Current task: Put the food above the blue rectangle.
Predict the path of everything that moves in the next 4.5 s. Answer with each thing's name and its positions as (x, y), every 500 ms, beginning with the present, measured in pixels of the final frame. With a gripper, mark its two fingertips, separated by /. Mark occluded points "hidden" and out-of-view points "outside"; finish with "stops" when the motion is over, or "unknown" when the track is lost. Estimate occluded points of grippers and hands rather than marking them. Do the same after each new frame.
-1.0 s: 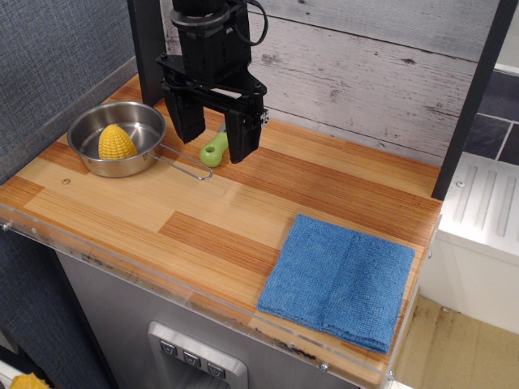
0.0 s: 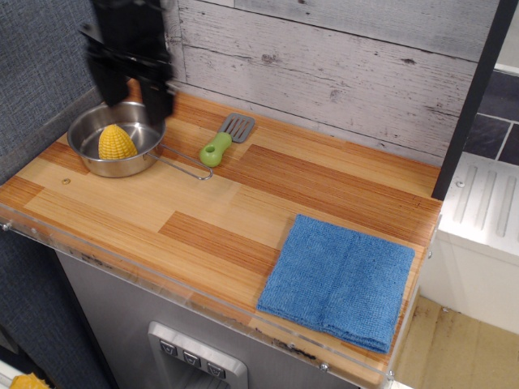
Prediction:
yellow toy corn: (117, 144) (117, 144) (117, 144) (118, 144) (135, 124) (230, 125) (359, 161) (375, 187) (362, 183) (362, 183)
black robot gripper: (115, 103)/(158, 122) (86, 106)/(126, 124) (84, 130)/(123, 148) (94, 139)/(127, 154) (118, 120)/(146, 132) (212, 117)/(242, 132) (341, 152)/(374, 170) (359, 178)/(390, 200) (341, 177)/(375, 203) (308, 103)/(353, 131)

